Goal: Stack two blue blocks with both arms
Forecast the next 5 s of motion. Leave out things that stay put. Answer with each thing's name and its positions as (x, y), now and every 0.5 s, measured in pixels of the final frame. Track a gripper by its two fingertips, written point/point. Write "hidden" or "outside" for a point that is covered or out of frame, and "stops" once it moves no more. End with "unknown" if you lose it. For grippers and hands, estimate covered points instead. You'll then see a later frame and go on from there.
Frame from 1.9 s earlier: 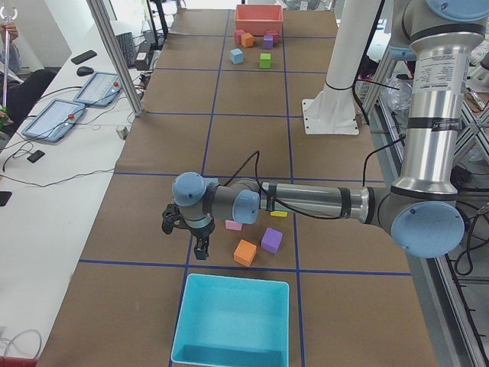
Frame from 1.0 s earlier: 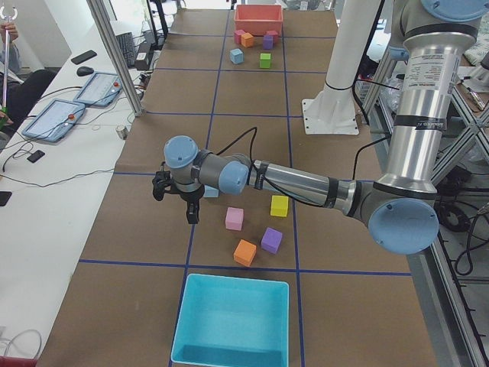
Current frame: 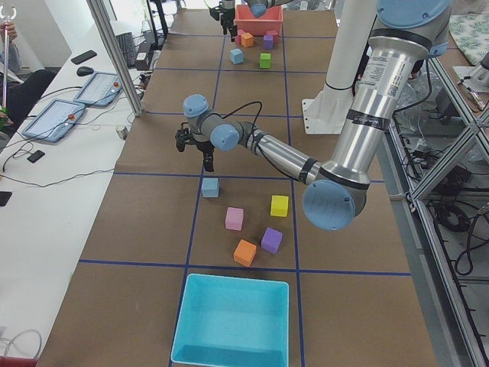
light blue block: (236, 56) (236, 56) (236, 56) (236, 56) (236, 56) (235, 56) (231, 53) (227, 51) (225, 54) (225, 67) (231, 77)
left gripper: (209, 171)/(210, 164) (211, 175)/(212, 168) (211, 177)/(212, 170) (211, 178)/(212, 171) (211, 179)/(212, 172) (211, 180)/(211, 173) (210, 182)/(211, 175) (209, 184)/(210, 177) (207, 187)/(208, 180) (202, 190)/(203, 183) (200, 197)/(202, 189)
right gripper: (233, 41)/(232, 38) (237, 50)/(236, 47) (240, 52)/(239, 49) (242, 54)/(241, 50) (242, 56)/(241, 52) (241, 57)/(240, 53) (236, 55)/(235, 51) (231, 53)/(231, 49) (227, 56)/(227, 52) (227, 70)/(227, 66) (232, 80)/(232, 76)

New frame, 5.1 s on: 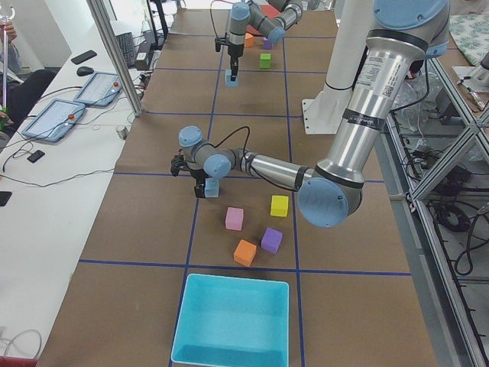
light blue block: (210, 187) (211, 186) (211, 182) (208, 161) (206, 139) (214, 122) (227, 107) (234, 102) (239, 102) stops
light blue block: (231, 78) (233, 86) (235, 93) hidden hidden (238, 112) stops
left gripper: (200, 197)/(202, 190) (201, 193)/(203, 186) (202, 188)/(204, 182) (201, 166)/(203, 160) (200, 144)/(202, 138) (208, 126)/(209, 122) (222, 111)/(223, 106) (231, 106)/(231, 101) (236, 105)/(236, 100) stops
right gripper: (233, 81)/(233, 77) (235, 89)/(235, 85) (236, 98)/(237, 93) (238, 105)/(238, 100) (239, 113)/(239, 108) (230, 97)/(231, 92) (217, 76)/(217, 71) (213, 67)/(214, 63) (214, 63)/(214, 59) stops

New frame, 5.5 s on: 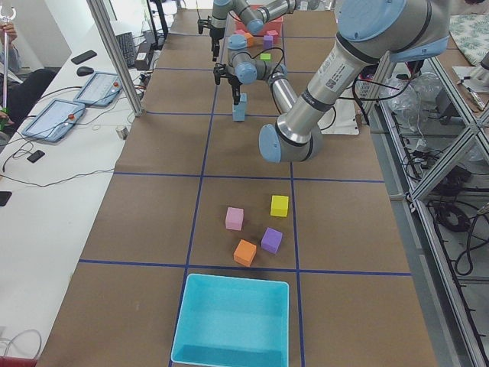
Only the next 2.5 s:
left gripper: (236, 105)/(237, 100) (232, 104)/(233, 99) (228, 103)/(229, 97) (220, 111)/(221, 105) (201, 149)/(204, 143) (195, 207)/(198, 199)
right gripper: (215, 61)/(215, 57) (213, 58)/(214, 54) (212, 54)/(213, 50) (211, 44)/(212, 40) (212, 21)/(212, 18) outside

